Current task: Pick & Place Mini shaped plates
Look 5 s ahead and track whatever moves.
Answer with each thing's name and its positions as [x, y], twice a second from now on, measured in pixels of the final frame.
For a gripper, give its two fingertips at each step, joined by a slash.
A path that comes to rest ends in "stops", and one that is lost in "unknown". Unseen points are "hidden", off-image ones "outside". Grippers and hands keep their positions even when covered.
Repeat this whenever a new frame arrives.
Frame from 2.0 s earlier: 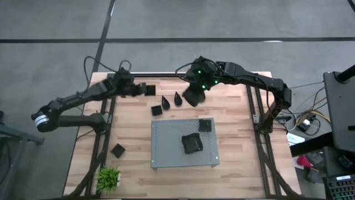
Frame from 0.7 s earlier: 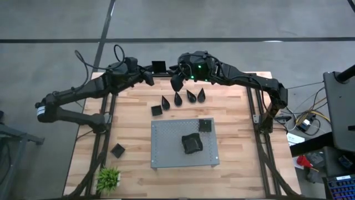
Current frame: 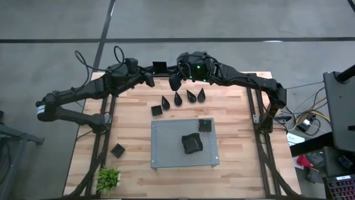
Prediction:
small black square plate: [160, 68] [159, 66] [167, 65] [188, 84] [205, 103] [207, 113] [207, 119] [206, 122] [206, 123] stops
robot's right gripper: [165, 70]/[167, 69] [166, 68]/[166, 68] [171, 64]/[171, 64] [193, 84]/[193, 84] [211, 101]/[211, 101] [210, 111]/[210, 111] [209, 115]/[209, 115] [208, 120]/[208, 120] stops

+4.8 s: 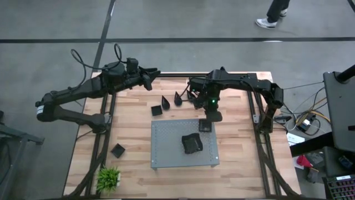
robot's left gripper: [157, 69]/[160, 71] [157, 69]/[160, 71] [153, 77]/[157, 78] [144, 85]/[148, 86] [147, 101]/[151, 100] [147, 107]/[150, 106] [149, 110]/[152, 109] [149, 111]/[153, 110] [152, 110]/[152, 110] [153, 108]/[153, 108] [152, 103]/[152, 103]
robot's right gripper: [208, 121]/[208, 120] [207, 121]/[207, 119] [205, 117]/[204, 115] [203, 107]/[203, 105] [203, 106]/[203, 104] [202, 105]/[202, 104] [202, 105]/[202, 104] [202, 105]/[202, 104] [201, 105]/[201, 103] [199, 104]/[199, 103] [197, 103]/[197, 102]

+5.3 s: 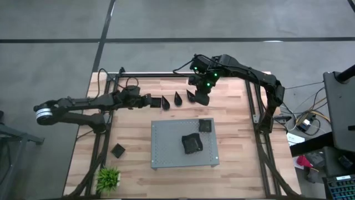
small black square plate: [156, 102] [158, 86] [151, 70] [147, 62] [147, 61] [146, 60] [146, 59] [146, 59] [146, 59] [150, 60] [151, 61]
robot's left gripper: [152, 101]/[152, 101] [154, 84]/[154, 84] [146, 68]/[146, 68] [141, 59]/[141, 59] [140, 58]/[140, 58] [140, 57]/[140, 57] [140, 57]/[140, 57] [140, 57]/[140, 57] [140, 57]/[140, 57] [145, 59]/[145, 59] [147, 60]/[147, 60]
robot's right gripper: [194, 101]/[195, 100] [177, 93]/[178, 92] [169, 82]/[169, 81] [166, 72]/[166, 71] [163, 64]/[166, 61] [162, 62]/[164, 59] [161, 64]/[163, 61] [162, 63]/[163, 61] [160, 63]/[162, 60] [158, 63]/[160, 61] [158, 63]/[160, 62]

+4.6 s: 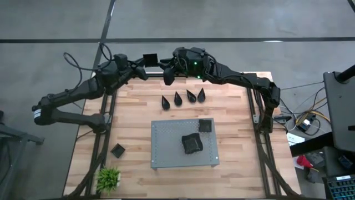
small black square plate: [150, 61] [151, 62] [153, 62] [156, 61] [163, 71] [186, 84] [200, 98] [205, 116] [207, 121] [206, 123] [205, 124]
robot's left gripper: [146, 58]/[146, 58] [147, 60]/[147, 60] [147, 60]/[147, 60] [149, 61]/[151, 62] [151, 62]/[154, 65] [152, 64]/[155, 67] stops
robot's right gripper: [158, 63]/[160, 61] [158, 63]/[160, 62] [159, 63]/[159, 63] [160, 60]/[160, 60] [167, 69]/[167, 69] [189, 81]/[189, 81] [202, 93]/[202, 93] [206, 111]/[206, 111] [208, 116]/[208, 116] [206, 118]/[206, 118] [206, 120]/[206, 120]

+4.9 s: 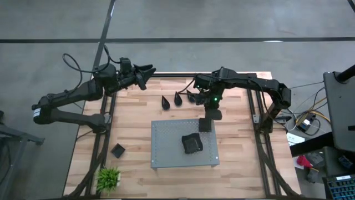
robot's left gripper: [152, 66]/[155, 69] [152, 66]/[155, 69] [152, 70]/[156, 73] [145, 100]/[148, 103] [129, 120]/[130, 125] [125, 133]/[123, 139] [128, 141]/[127, 146] [123, 142]/[125, 147] [117, 143]/[120, 147] [116, 144]/[120, 148] [122, 150]/[126, 153]
robot's right gripper: [206, 120]/[206, 120] [206, 119]/[206, 119] [205, 119]/[204, 117] [198, 109]/[198, 107] [193, 105]/[192, 102] [191, 104]/[190, 101] [186, 102]/[186, 99] [187, 104]/[186, 102] [187, 104]/[186, 102] [184, 104]/[184, 102] [184, 105]/[183, 103]

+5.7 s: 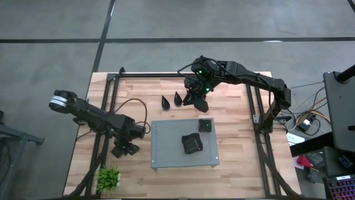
small black square plate: [118, 151] [122, 152] [123, 152] [123, 152] [124, 152] [126, 151] [129, 147] [135, 128] [142, 99] [149, 93] [156, 87]
robot's left gripper: [122, 153]/[126, 156] [126, 155]/[129, 158] [128, 154]/[132, 157] [120, 147]/[124, 151] [119, 147]/[122, 150] [118, 149]/[118, 149] [125, 146]/[125, 146] [130, 133]/[130, 133] [136, 96]/[136, 96] [147, 89]/[147, 89] [151, 86]/[151, 86]
robot's right gripper: [184, 105]/[183, 103] [184, 107]/[183, 105] [184, 107]/[183, 105] [182, 106]/[182, 104] [182, 106]/[182, 104] [182, 106]/[181, 104] [182, 106]/[181, 104] [180, 105]/[180, 103] [171, 92]/[172, 91] [166, 87]/[168, 81] [165, 82]/[167, 78]

